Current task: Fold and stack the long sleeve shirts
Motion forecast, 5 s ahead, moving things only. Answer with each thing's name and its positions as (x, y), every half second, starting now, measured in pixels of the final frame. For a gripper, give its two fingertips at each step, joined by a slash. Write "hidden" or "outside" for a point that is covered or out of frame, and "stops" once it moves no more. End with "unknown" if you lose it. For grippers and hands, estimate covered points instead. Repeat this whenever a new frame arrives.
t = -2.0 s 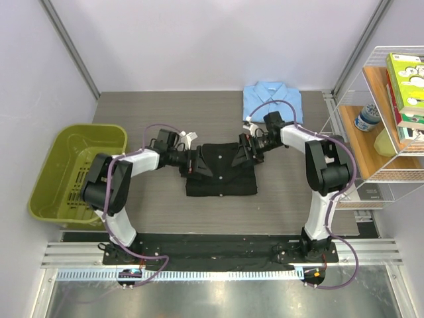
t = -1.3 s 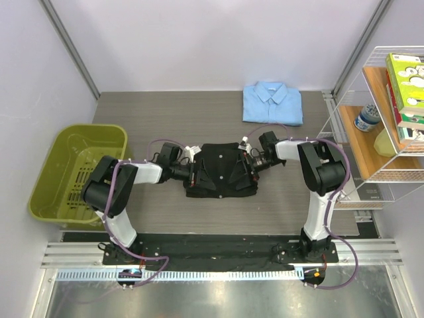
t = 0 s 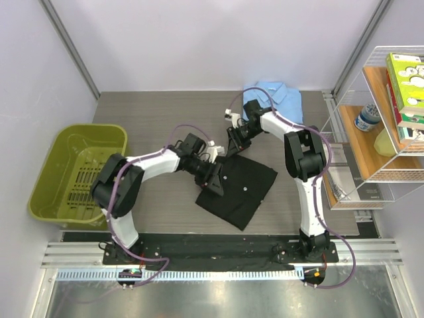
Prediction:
black button-up shirt: (237, 191) (237, 192) (237, 193) (237, 193) (237, 193) (237, 193) (236, 193) (231, 186) (185, 132) (222, 176) (226, 178)
robot's left gripper: (215, 190)/(222, 192) (196, 176)/(207, 173) (208, 176)/(215, 172) (208, 177)/(214, 172) (211, 162)/(219, 158) (212, 173)/(218, 170) (219, 181)/(223, 178) (216, 169)/(216, 169) (202, 130)/(202, 131) (229, 173)/(239, 188) (194, 156)/(198, 164)
robot's right gripper: (228, 156)/(230, 155) (230, 160)/(234, 158) (235, 186)/(238, 185) (235, 186)/(238, 185) (235, 186)/(238, 185) (235, 186)/(238, 185) (235, 186)/(238, 185) (233, 180)/(239, 178) (249, 160)/(256, 160) (259, 173)/(268, 177) (259, 169)/(267, 173)

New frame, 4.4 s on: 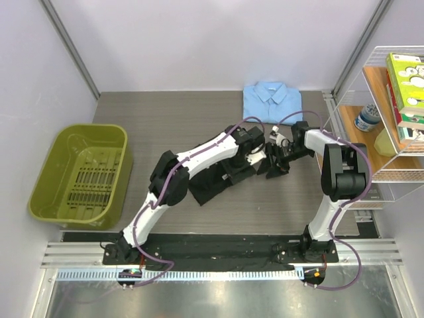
black button-up shirt: (221, 175) (225, 177) (229, 180) (231, 181) (230, 182) (227, 188) stops
robot's left gripper: (222, 169)/(231, 185) (204, 143)/(211, 152) (200, 194)/(202, 198) (209, 145)/(218, 148) (211, 160)/(214, 162) (190, 189)/(198, 192) (197, 159)/(204, 160) (201, 165)/(204, 165) (202, 169)/(202, 169) (197, 163)/(204, 163) (198, 164)/(198, 164)
robot's right gripper: (257, 174)/(266, 177) (260, 170)/(268, 173) (260, 168)/(268, 172) (258, 165)/(267, 167) (258, 189)/(265, 189) (245, 153)/(251, 151) (256, 157)/(262, 155) (257, 169)/(262, 168) (261, 170)/(261, 170) (261, 170)/(261, 170) (261, 166)/(261, 166)

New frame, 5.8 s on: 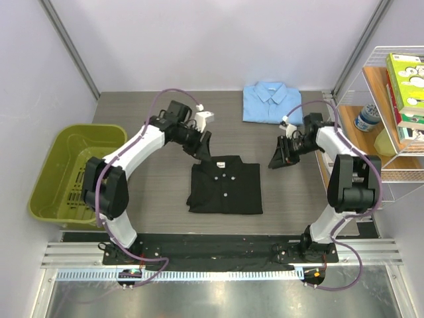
robot's left gripper: (204, 155)/(210, 159) (188, 193)/(189, 193) (189, 182)/(193, 180) (193, 170)/(196, 169) (205, 166)/(205, 166) (211, 174)/(211, 174) (209, 175)/(209, 176) (210, 176)/(210, 177) (207, 177)/(211, 180) (188, 178)/(192, 181) (193, 187)/(197, 191)
robot's right gripper: (269, 167)/(272, 168) (241, 179)/(243, 179) (233, 171)/(236, 171) (209, 161)/(215, 162) (207, 158)/(213, 162) (208, 163)/(215, 168) (209, 152)/(217, 153) (206, 163)/(214, 164) (211, 172)/(211, 172) (224, 181)/(224, 181) (230, 190)/(230, 190)

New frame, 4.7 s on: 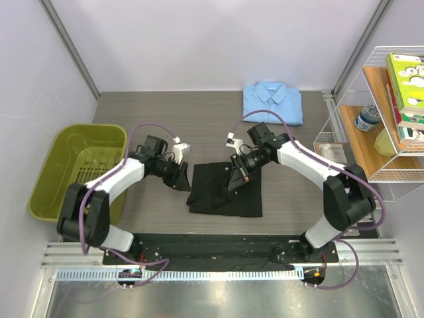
robot's left gripper: (187, 186)/(191, 189) (202, 183)/(206, 187) (213, 190)/(219, 196) (222, 197)/(222, 197) (216, 191)/(218, 192) (210, 191)/(213, 194) (221, 196)/(221, 196) (206, 183)/(212, 187) (196, 191)/(203, 196) (205, 198)/(208, 199) (195, 189)/(202, 193)

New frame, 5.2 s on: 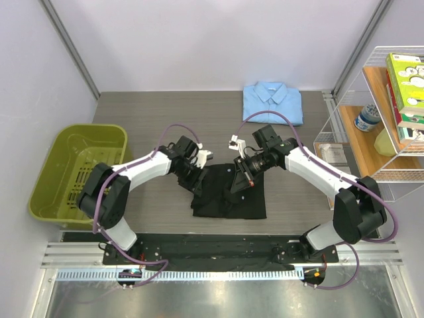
robot's left gripper: (195, 192)/(201, 195) (205, 199)/(205, 200) (210, 203)/(213, 206) (210, 196)/(215, 199) (204, 189)/(206, 190) (206, 202)/(207, 202) (207, 206)/(208, 206) (196, 198)/(198, 199) (199, 204)/(200, 205) (203, 209)/(204, 210) (193, 190)/(198, 190)
robot's right gripper: (231, 191)/(231, 191) (231, 191)/(231, 191) (231, 191)/(231, 191) (230, 189)/(230, 189) (230, 189)/(230, 189) (229, 188)/(229, 188) (229, 187)/(229, 187) (229, 187)/(229, 187) (228, 187)/(228, 187) (226, 182)/(226, 182) (221, 174)/(221, 174)

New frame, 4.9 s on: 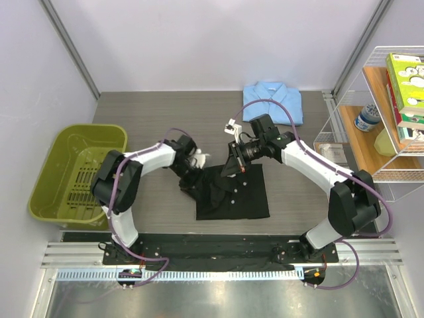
black button-up shirt: (232, 192) (232, 191) (232, 191) (232, 191) (232, 190) (229, 188) (226, 185) (225, 180) (223, 174) stops
robot's left gripper: (198, 199)/(203, 200) (182, 179)/(189, 178) (190, 177)/(196, 179) (195, 174)/(202, 174) (202, 181)/(204, 181) (201, 168)/(202, 169) (190, 154)/(198, 156) (196, 177)/(199, 177) (201, 138)/(213, 155) (243, 182)/(243, 205) (252, 192)/(252, 200)
robot's right gripper: (221, 175)/(221, 175) (218, 164)/(218, 163) (235, 159)/(239, 156) (251, 173)/(255, 171) (257, 175)/(264, 173) (260, 170)/(267, 170) (257, 170)/(270, 172) (256, 171)/(257, 172) (254, 144)/(269, 146) (256, 173)/(271, 178) (254, 176)/(266, 186)

